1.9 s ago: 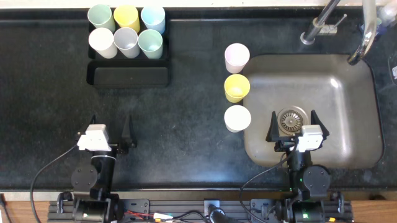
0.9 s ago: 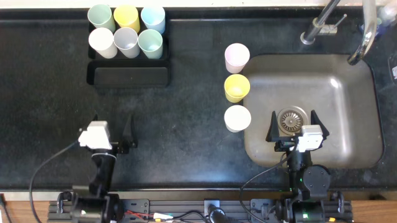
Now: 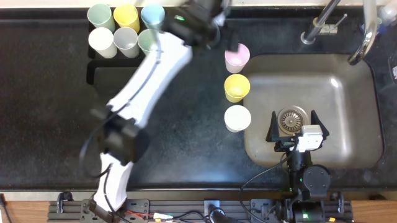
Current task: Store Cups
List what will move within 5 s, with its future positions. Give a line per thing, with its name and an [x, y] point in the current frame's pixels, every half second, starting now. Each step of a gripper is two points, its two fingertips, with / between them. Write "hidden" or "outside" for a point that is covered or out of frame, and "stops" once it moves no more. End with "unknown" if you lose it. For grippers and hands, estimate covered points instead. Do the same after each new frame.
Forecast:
pink cup: [237, 58] [237, 58] [237, 58] [237, 58] [231, 56] [124, 31] [97, 61] [99, 69] stops
robot's left gripper: [209, 34]/[239, 38] [209, 48]/[238, 44] [207, 60]/[236, 55] [206, 58]/[230, 52] [220, 54]/[220, 54] [120, 28]/[120, 28] [90, 80]/[90, 80] [86, 75]/[86, 75] [91, 77]/[91, 77] [92, 78]/[92, 78] [89, 89]/[97, 69]

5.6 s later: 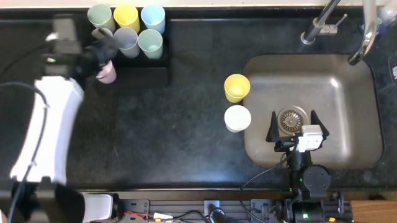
yellow cup: [237, 88] [237, 88] [237, 88] [237, 88] [224, 80] [123, 53] [124, 62] [120, 64] [123, 66] [124, 68] [126, 68]
robot's left gripper: [98, 61]/[118, 36] [203, 84]/[232, 73] [210, 97]/[237, 85] [208, 98]/[230, 86] [212, 82]/[213, 82] [117, 64]/[117, 63] [119, 72]/[119, 72] [115, 73]/[115, 73] [118, 76]/[118, 76] [119, 77]/[119, 77] [118, 92]/[123, 64]

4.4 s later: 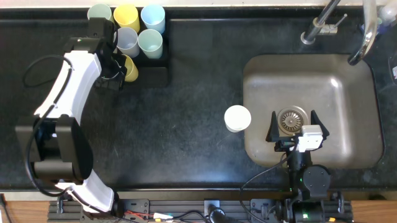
robot's left gripper: [119, 77]/[119, 77] [118, 92]/[123, 64] [115, 86]/[119, 56] [86, 82]/[116, 61] [88, 110]/[124, 112] [93, 111]/[127, 112] stops
robot's right gripper: [275, 112]/[311, 111] [276, 112]/[311, 111] [276, 112]/[311, 111] [276, 112]/[311, 111] [275, 112]/[311, 111] [276, 112]/[311, 111] [276, 112]/[311, 111] [276, 112]/[311, 111] [276, 112]/[311, 111] [280, 114]/[318, 110] [248, 102]/[276, 97]

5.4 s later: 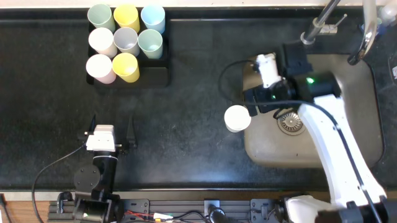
white cup: [238, 118] [238, 118] [236, 119] [235, 99] [199, 79] [160, 70] stops
robot's right gripper: [248, 104]/[277, 92] [241, 119]/[263, 100] [240, 118]/[260, 102] [249, 109]/[249, 109] [198, 41]/[199, 41] [169, 62]/[169, 61] [163, 61]/[164, 61] [168, 61]/[168, 61] [169, 66]/[169, 66] [159, 77]/[175, 53] [163, 61]/[182, 36]

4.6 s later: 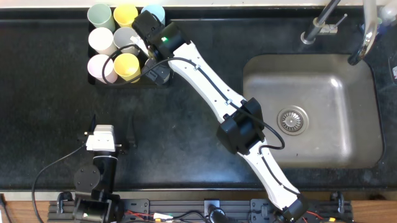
robot's right gripper: [159, 75]/[176, 51] [167, 53]/[188, 28] outside [276, 75]/[315, 69] [285, 92]/[323, 92] [289, 104]/[326, 108] [292, 110]/[329, 115] [300, 110]/[337, 117] [300, 110]/[337, 117] [299, 109]/[336, 117] [282, 111]/[317, 112]

